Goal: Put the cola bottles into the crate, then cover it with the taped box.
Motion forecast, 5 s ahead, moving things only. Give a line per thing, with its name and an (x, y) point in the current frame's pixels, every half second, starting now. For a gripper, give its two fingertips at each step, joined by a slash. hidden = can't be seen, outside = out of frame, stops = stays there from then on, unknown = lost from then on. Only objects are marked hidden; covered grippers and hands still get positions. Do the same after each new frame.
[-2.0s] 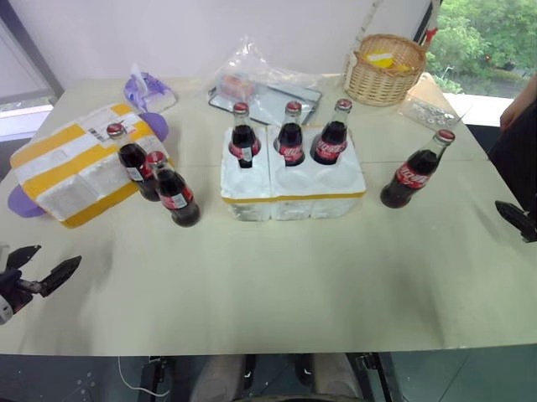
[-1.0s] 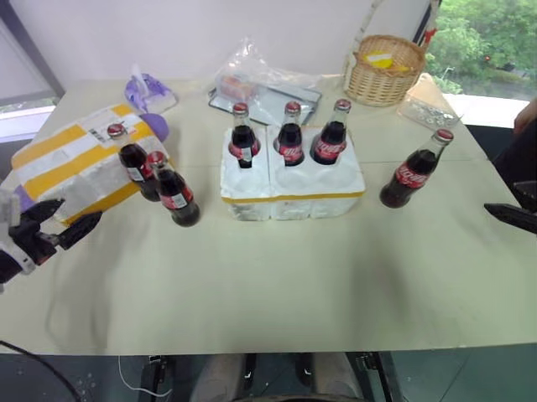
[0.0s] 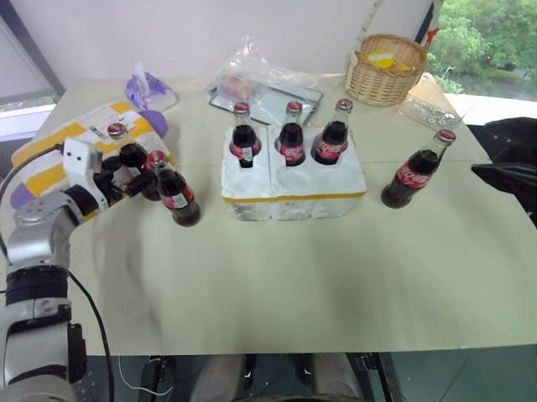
glass cola bottle: (137, 164) (137, 164) (128, 162) (98, 111) (123, 93) (240, 109) (305, 131) (301, 147) (296, 163) stops
left gripper: (126, 159)/(156, 175) (133, 161)/(156, 175) (126, 156)/(152, 168) (119, 117)/(140, 132) (147, 117)/(170, 133) (252, 109)/(272, 141) (315, 131)/(331, 159) (313, 129)/(332, 155) (312, 126)/(334, 151) (285, 94)/(310, 126) (157, 167)/(164, 199)
right gripper: (471, 168)/(484, 125) (457, 172)/(468, 128) (446, 178)/(456, 136) (429, 185)/(439, 144) (410, 191)/(420, 149) (398, 199)/(409, 161) (395, 202)/(409, 165) (396, 198)/(410, 161) (397, 193)/(411, 157) (391, 192)/(407, 154) (385, 189)/(396, 152)

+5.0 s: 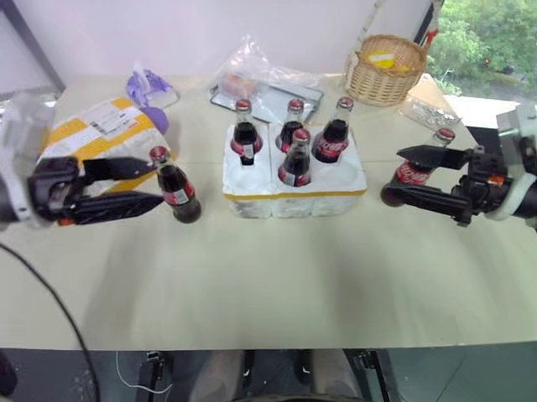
glass cola bottle: (175, 191) (178, 189) (181, 185) (177, 181) (224, 99) (253, 156) (253, 164) (253, 165) (253, 166) (247, 167) (246, 167)
left gripper: (157, 167)/(164, 199) (146, 183)/(169, 211) (167, 170)/(191, 190) (178, 173)/(197, 186) (225, 90)/(243, 108) (258, 151)/(271, 176) (246, 161)/(257, 190) (231, 166)/(241, 199) (216, 170)/(225, 209) (220, 167)/(230, 206) (222, 164)/(234, 203)
right gripper: (385, 189)/(396, 152) (382, 190)/(392, 153) (385, 196)/(394, 158) (386, 198)/(396, 161) (388, 199)/(401, 163) (388, 200)/(404, 165) (397, 198)/(417, 170) (406, 196)/(432, 178) (415, 193)/(447, 186) (394, 174)/(429, 169) (390, 161)/(417, 159)

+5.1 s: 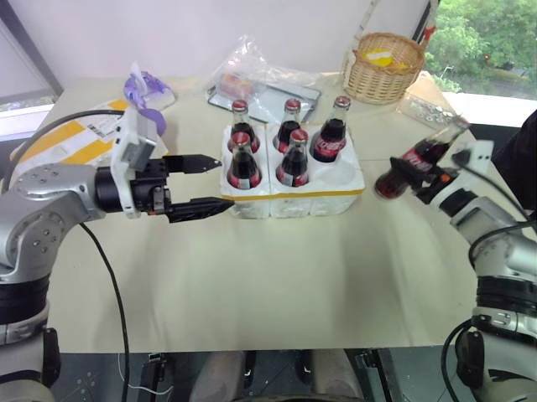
glass cola bottle: (417, 162) (385, 135) (342, 157) (337, 164) stops
white foam box with yellow tape: (91, 162) (91, 162) (91, 162) (91, 162) (91, 162) (91, 162) (92, 159) (95, 151) (116, 121) (212, 41) (292, 89)
left gripper: (222, 163)/(235, 203) (219, 161)/(234, 198) (210, 162)/(227, 198) (151, 169)/(178, 202) (60, 186)/(86, 214) (33, 200)/(41, 229) (39, 182)/(50, 215) (43, 173)/(52, 197) (56, 144)/(64, 162) (112, 64)/(118, 84) (188, 85)/(188, 105)
right gripper: (390, 158)/(415, 157) (354, 140)/(378, 133) (314, 173)/(338, 155) (337, 183)/(361, 154) (384, 183)/(397, 147) (393, 182)/(402, 141) (398, 175)/(409, 129) (400, 176)/(410, 131) (400, 177)/(410, 133) (393, 181)/(406, 140) (384, 183)/(398, 145)

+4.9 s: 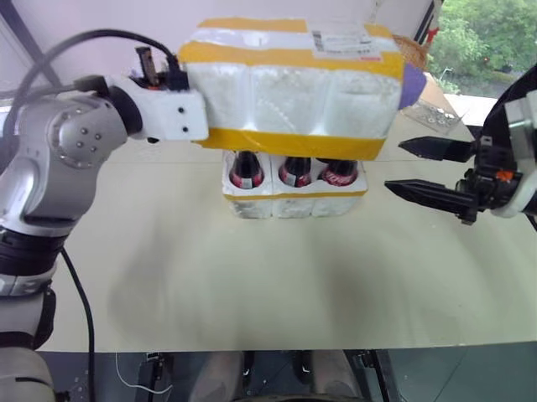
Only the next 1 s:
white foam box with yellow tape: (290, 88) (301, 95) (298, 130)
left gripper: (186, 84)/(186, 103) (195, 90)/(195, 112) (165, 99)/(167, 151)

